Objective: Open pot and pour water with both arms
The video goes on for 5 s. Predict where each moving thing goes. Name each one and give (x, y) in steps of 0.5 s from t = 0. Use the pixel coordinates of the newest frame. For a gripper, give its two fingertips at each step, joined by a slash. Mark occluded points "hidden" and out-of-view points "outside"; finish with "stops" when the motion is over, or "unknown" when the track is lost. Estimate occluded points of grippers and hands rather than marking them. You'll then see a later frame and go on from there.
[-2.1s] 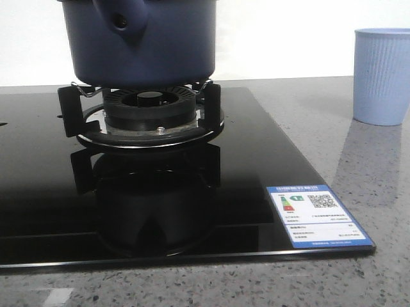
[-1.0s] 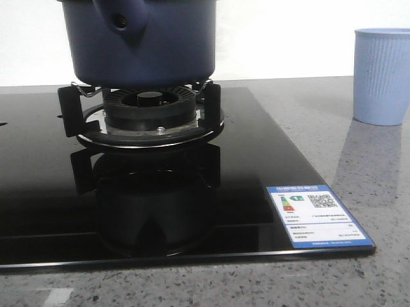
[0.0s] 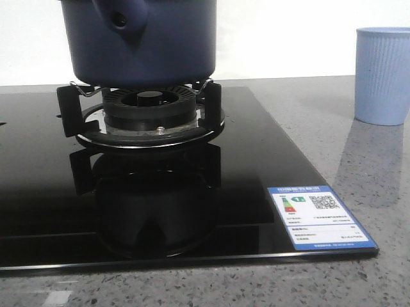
right gripper: outside outside outside outside outside outside outside outside outside (404, 74)/(409, 69) (359, 77)/(392, 69)

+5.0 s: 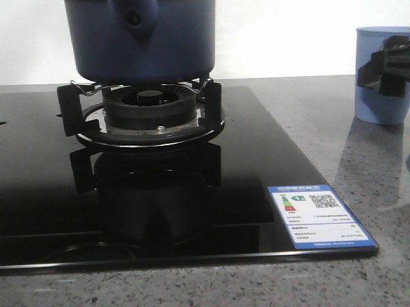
light blue ribbed cup: (383, 76) (386, 75) (386, 54) (342, 10) hidden hidden hidden hidden hidden hidden hidden
right gripper: (359, 77)/(392, 69) (349, 83)/(379, 74) (347, 60)/(373, 55) outside outside outside outside outside outside outside outside

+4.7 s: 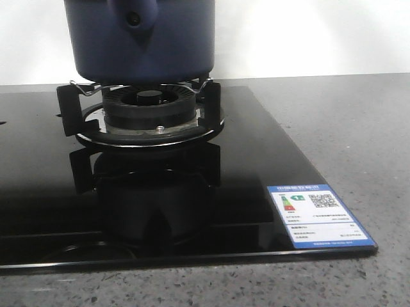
light blue ribbed cup: hidden hidden hidden (401, 49) (398, 60) (395, 73) stops
right gripper: outside outside outside (377, 61)/(398, 56) (371, 72)/(394, 66) (364, 82)/(389, 75) (358, 79)/(392, 72) outside outside outside outside

